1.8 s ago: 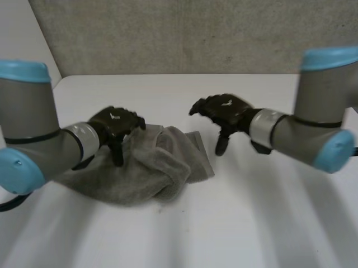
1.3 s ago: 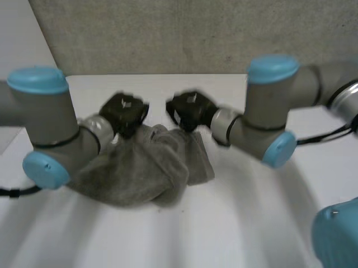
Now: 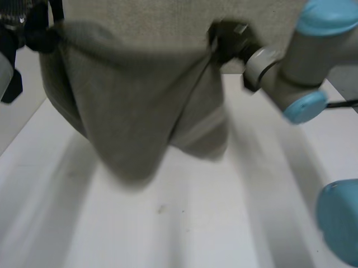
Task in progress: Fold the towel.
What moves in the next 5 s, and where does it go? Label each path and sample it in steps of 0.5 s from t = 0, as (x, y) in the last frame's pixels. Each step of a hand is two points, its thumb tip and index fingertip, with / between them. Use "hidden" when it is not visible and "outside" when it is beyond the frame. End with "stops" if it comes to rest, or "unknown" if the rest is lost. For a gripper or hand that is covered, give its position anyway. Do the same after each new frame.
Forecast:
gray towel: (136, 98) (185, 150) (188, 167) (187, 167) (187, 167) (185, 164) (188, 165) (189, 166) (190, 167) (197, 157) (205, 162)
left robot hand: (53, 45)/(58, 32) (101, 159)/(110, 147) (101, 180)/(112, 147) (94, 203)/(117, 162) (87, 225)/(121, 176) (91, 200)/(115, 170) (91, 198)/(116, 162) (97, 194)/(119, 165) (103, 189)/(123, 167) (74, 175)/(90, 159) (61, 173)/(75, 157)
right robot hand: (219, 59)/(211, 47) (255, 175)/(229, 154) (258, 154)/(239, 122) (268, 157)/(245, 130) (279, 161)/(252, 137) (280, 137)/(260, 123) (296, 155)/(272, 137) (298, 163)/(274, 145) (299, 171)/(276, 152) (330, 159)/(310, 140) (352, 160)/(337, 146)

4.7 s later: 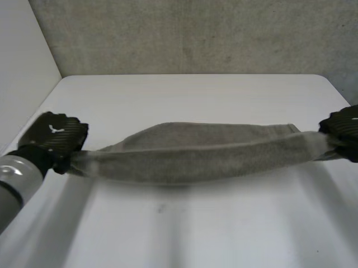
gray towel: (199, 154) (209, 168) (208, 108) (197, 62) (198, 135) (207, 157) stops
left robot hand: (63, 170)/(76, 155) (60, 175)/(75, 158) (83, 141)/(94, 132) outside (93, 139)/(103, 129) (78, 147)/(88, 136) (83, 147)/(96, 118) (89, 147)/(105, 100) (98, 167)/(116, 133) (100, 166)/(117, 132) (101, 165)/(120, 126)
right robot hand: (342, 154)/(323, 135) (357, 165)/(346, 153) (337, 153)/(316, 138) outside (303, 147)/(283, 132) (333, 142)/(309, 127) (323, 140)/(302, 118) (314, 138)/(296, 108) (278, 171)/(261, 151) (280, 156)/(261, 121) (314, 179)/(293, 153)

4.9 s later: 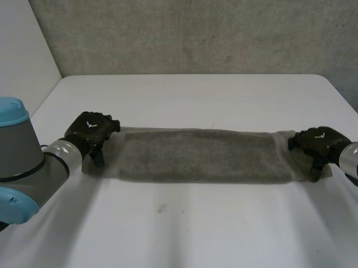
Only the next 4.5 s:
gray towel: (205, 156) (205, 156) (205, 155) (203, 154) (238, 160) (213, 161) (204, 161) (204, 161) (199, 160) (187, 161)
left robot hand: (100, 165)/(118, 130) (105, 163)/(123, 116) (106, 162)/(124, 113) (107, 164)/(125, 116) (105, 163)/(122, 113) (104, 151)/(120, 98) (113, 146)/(129, 91) (123, 143)/(139, 87) (127, 142)/(143, 86) (134, 134)/(145, 78)
right robot hand: (314, 179)/(291, 147) (327, 178)/(312, 165) (341, 177)/(329, 163) (332, 172)/(317, 157) outside (175, 171)/(156, 155) (209, 175)/(191, 157) (252, 181)/(236, 161) (262, 164)/(245, 140) (229, 157)/(210, 115)

